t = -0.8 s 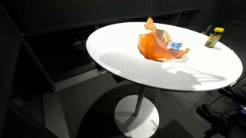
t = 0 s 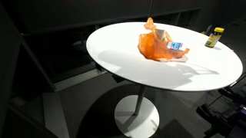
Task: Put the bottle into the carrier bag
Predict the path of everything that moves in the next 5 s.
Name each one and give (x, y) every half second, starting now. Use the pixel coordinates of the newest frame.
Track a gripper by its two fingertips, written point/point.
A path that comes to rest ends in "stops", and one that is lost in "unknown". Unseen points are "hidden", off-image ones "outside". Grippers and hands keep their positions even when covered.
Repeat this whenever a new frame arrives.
black two-finger gripper: outside outside outside outside outside outside (221, 10)/(240, 8) (213, 20)/(233, 18) (209, 27)/(229, 25) (208, 30)/(228, 28) (208, 31)/(228, 29)

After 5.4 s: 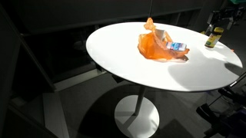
dark bottle with yellow cap and label: (214, 38) (213, 34) (211, 28) (211, 20) (208, 17) (206, 17) (203, 17) (187, 23) (176, 32) (170, 38) (168, 42)
black two-finger gripper: (208, 31)/(228, 30) (212, 29)/(223, 27) (211, 22)/(222, 20) (212, 12)/(222, 9) (211, 6)/(217, 4) (209, 6)/(215, 4) (207, 5)/(213, 5) (190, 12)/(195, 13) (178, 24)/(183, 23) (172, 31)/(176, 30) (169, 35)/(173, 34)

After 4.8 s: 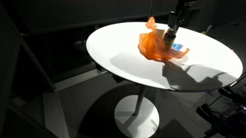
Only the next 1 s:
black two-finger gripper: (170, 33)/(175, 33) (167, 36)/(172, 35) (171, 31)/(178, 24)

